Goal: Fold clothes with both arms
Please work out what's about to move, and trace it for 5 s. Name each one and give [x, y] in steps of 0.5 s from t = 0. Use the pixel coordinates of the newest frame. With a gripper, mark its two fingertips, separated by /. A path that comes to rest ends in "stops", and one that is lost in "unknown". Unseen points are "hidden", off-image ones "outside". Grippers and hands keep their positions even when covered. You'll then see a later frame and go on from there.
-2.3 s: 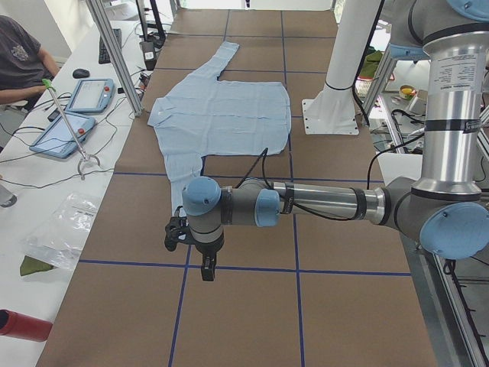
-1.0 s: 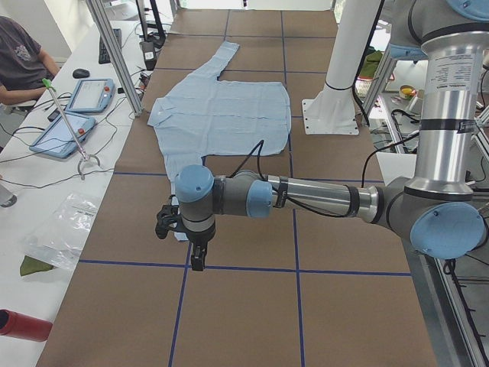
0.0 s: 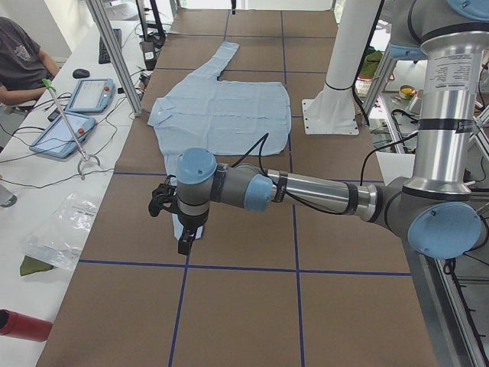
robot's left gripper: [187, 251]/[197, 225] [190, 245]/[199, 219] [192, 242]/[202, 216] stops
robot's right gripper: [235, 15]/[234, 10] [233, 33]/[233, 28] [235, 42]/[234, 36] [236, 47]/[235, 41] [236, 48]/[235, 43] [237, 48]/[236, 43] [237, 48]/[236, 44] [236, 47]/[236, 45] stops

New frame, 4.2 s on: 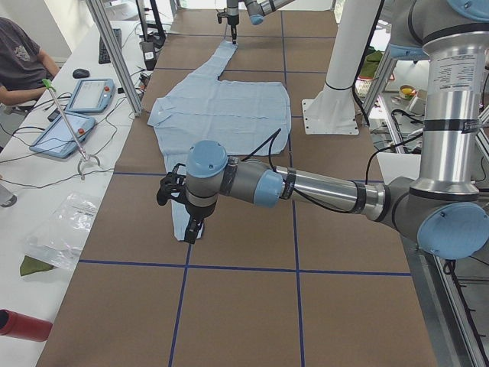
robot's left gripper: [192, 239]/[202, 213] [192, 239]/[202, 213] [192, 237]/[202, 211] [192, 238]/[201, 212] [193, 242]/[202, 216] [193, 246]/[202, 219] [193, 251]/[202, 224] [191, 262]/[200, 235] [191, 265]/[200, 237] [189, 265]/[198, 237] [187, 259]/[193, 232]
robot's right gripper: [235, 45]/[235, 44] [235, 45]/[235, 44] [233, 43]/[233, 43] [228, 41]/[228, 41] [215, 46]/[215, 46] [202, 65]/[202, 65] [199, 89]/[199, 89] [200, 104]/[200, 104] [201, 113]/[201, 113] [204, 121]/[202, 115] [206, 112]/[204, 102]

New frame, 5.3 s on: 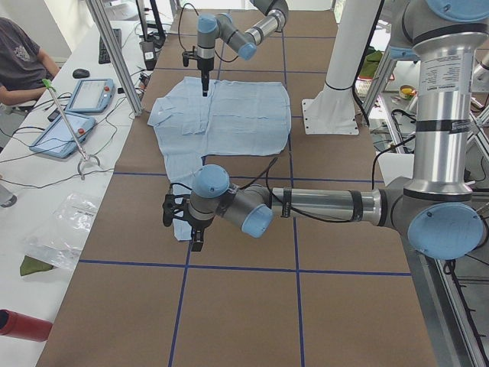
robot's left gripper: [194, 245]/[196, 220] [209, 231]/[206, 209] [210, 239]/[206, 221] [201, 241]/[198, 225] [198, 242]/[195, 227] [199, 242]/[196, 229] [200, 241]/[197, 229] [199, 237]/[198, 232] [199, 233]/[199, 233] [195, 214]/[195, 214] [177, 165]/[177, 165]
robot's right gripper: [205, 96]/[205, 86] [209, 68]/[208, 58] [214, 53]/[212, 44] [216, 52]/[214, 43] [217, 52]/[214, 43] [217, 52]/[214, 43] [217, 52]/[214, 43] [217, 52]/[214, 43] [217, 52]/[215, 43] [220, 50]/[217, 41] [223, 48]/[221, 39]

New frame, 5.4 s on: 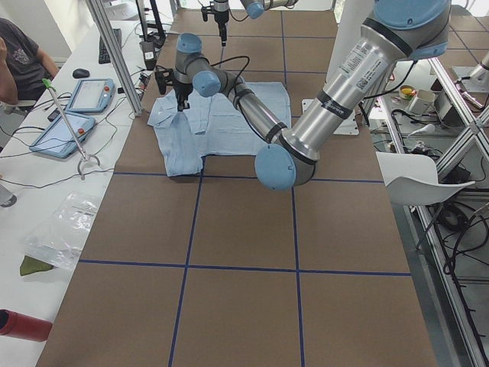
robot's left gripper: [180, 112]/[180, 112] [200, 64]/[200, 64] [210, 76]/[210, 76] [223, 81]/[223, 81] [238, 84]/[236, 78] [237, 102]/[233, 87] [240, 114]/[238, 98] [249, 119]/[248, 103] stops
robot's right gripper: [224, 47]/[222, 38] [224, 47]/[222, 38] [224, 48]/[222, 39] [225, 48]/[223, 39] [226, 49]/[224, 40] [231, 51]/[229, 43] [248, 64]/[247, 57] [271, 80]/[270, 71] [282, 86]/[280, 77] [283, 88]/[282, 81] [283, 87]/[283, 84]

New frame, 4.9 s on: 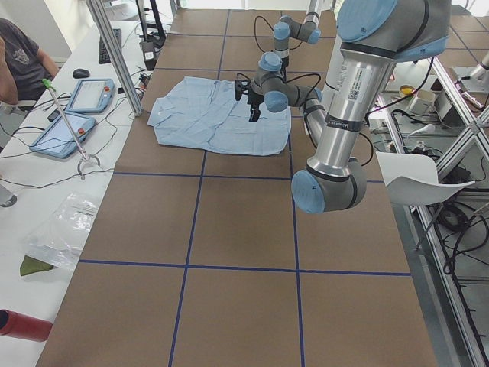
robot's left gripper: [250, 121]/[249, 105] [250, 123]/[249, 107] [250, 125]/[249, 108] [262, 142]/[258, 126] [282, 153]/[277, 140] [284, 155]/[279, 143] [283, 155]/[279, 147] [280, 156]/[278, 151] [279, 153]/[278, 150] [276, 149]/[276, 149] [265, 143]/[265, 143]
robot's right gripper: [283, 88]/[282, 83] [283, 86]/[283, 85] [283, 85]/[283, 85] [283, 84]/[283, 84] [282, 84]/[282, 84] [282, 84]/[282, 84] [282, 84]/[282, 84] [282, 84]/[282, 84] [281, 84]/[281, 84] [280, 82]/[280, 82] [270, 74]/[270, 74]

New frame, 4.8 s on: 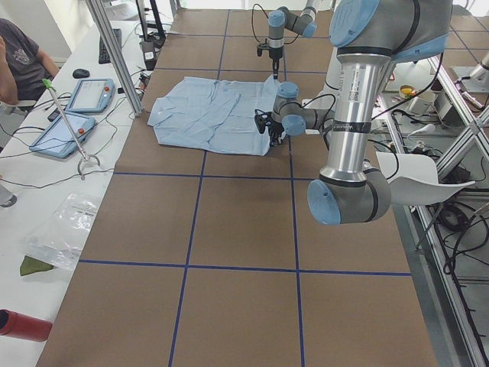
light blue shirt: [219, 115] [216, 115] [213, 114] [210, 113] [203, 112] [199, 111] [196, 112] [194, 112] stops
robot's left gripper: [271, 146]/[271, 146] [257, 140]/[257, 140] [252, 133]/[252, 133] [237, 130]/[237, 130] [206, 126]/[206, 126] [182, 125]/[182, 125] [174, 130]/[174, 130] [170, 133]/[170, 133] stops
robot's right gripper: [276, 79]/[276, 79] [265, 71]/[265, 71] [262, 68]/[262, 68] [251, 63]/[251, 63] [227, 61]/[227, 61] [207, 59]/[207, 59] [195, 63]/[195, 63] [193, 65]/[193, 65] stops

